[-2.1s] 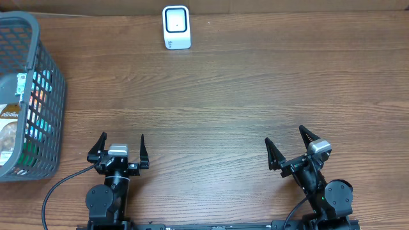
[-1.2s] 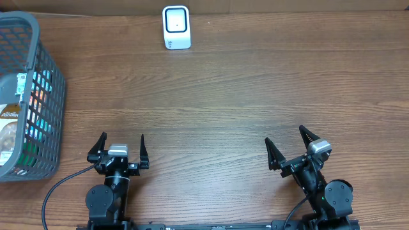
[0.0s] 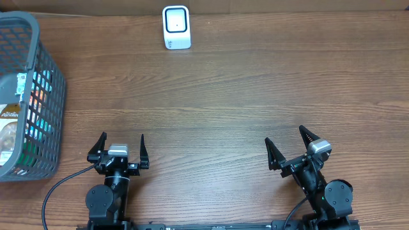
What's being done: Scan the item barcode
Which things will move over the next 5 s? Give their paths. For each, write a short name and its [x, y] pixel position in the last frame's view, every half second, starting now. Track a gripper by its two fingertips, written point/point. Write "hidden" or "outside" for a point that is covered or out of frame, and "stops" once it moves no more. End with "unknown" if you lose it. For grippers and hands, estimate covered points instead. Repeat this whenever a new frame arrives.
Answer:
robot's left gripper: [106, 133]/[141, 135] [106, 133]/[141, 135] [106, 132]/[141, 135] [101, 118]/[139, 122] [109, 92]/[146, 95] [126, 98]/[150, 96] [17, 77]/[55, 51] outside outside/[2, 121] [3, 166]/[23, 135] [18, 169]/[35, 142]

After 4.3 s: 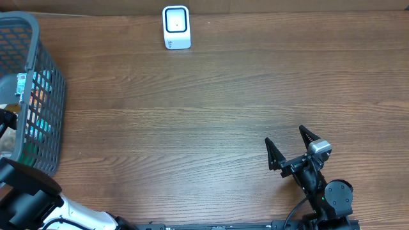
small jar with green lid: [27, 155] hidden hidden hidden [3, 134] hidden hidden [189, 104] [212, 109] [225, 111] [225, 111]
robot's left gripper: outside/[15, 129] [10, 166]/[28, 138] [25, 168]/[38, 147] [27, 168]/[39, 150] outside [15, 46]/[34, 28] [140, 65]/[163, 63] [181, 99]/[199, 100] [204, 104]/[222, 105] [214, 106]/[235, 109] [207, 97]/[237, 101]

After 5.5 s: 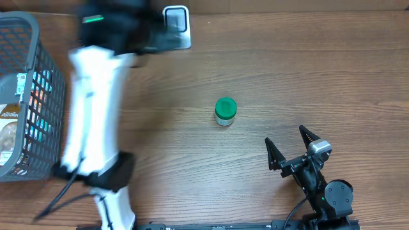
teal tissue pack: [37, 127] [37, 127] [37, 127] [37, 127] hidden hidden hidden hidden [113, 41] [143, 67] [192, 110]
robot's left gripper: [122, 44]/[161, 32] outside outside/[4, 107] [11, 148]/[32, 120] [21, 142]/[43, 118] [33, 139]/[50, 121] [36, 136]/[46, 125] outside [56, 34]/[71, 25] [170, 80]/[185, 80] [186, 105]/[201, 105]

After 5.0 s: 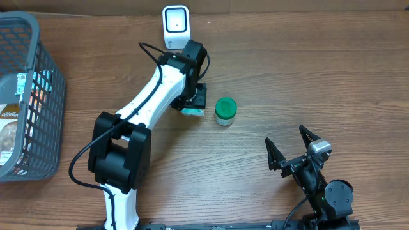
robot's left gripper: [186, 105]/[201, 105] [184, 112]/[210, 112] [128, 59]/[160, 51] outside/[5, 54] outside/[6, 73] [14, 102]/[38, 88] [17, 101]/[41, 89] [3, 94]/[30, 76] outside outside/[28, 90] outside/[37, 82]

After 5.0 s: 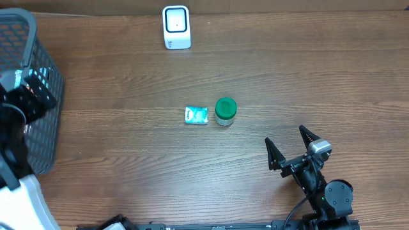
robot's left gripper: outside/[37, 82] outside/[18, 93] outside/[16, 87] outside/[16, 89] outside/[28, 85] outside/[15, 74] outside/[26, 82] [19, 111]/[44, 99] [25, 107]/[39, 100] [31, 104]/[31, 104] outside

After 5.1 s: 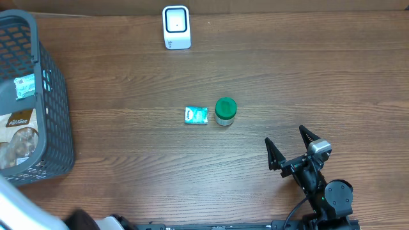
orange tissue pack: hidden [66, 52] [148, 80] [158, 91] [168, 103] [173, 107] stops
robot's left gripper: outside [57, 56]/[58, 56] [139, 80]/[139, 79] [163, 101]/[164, 101] [160, 105]/[175, 101] [50, 50]/[88, 35] outside outside [9, 86]/[32, 75] [21, 85]/[43, 77] [25, 88]/[45, 80]

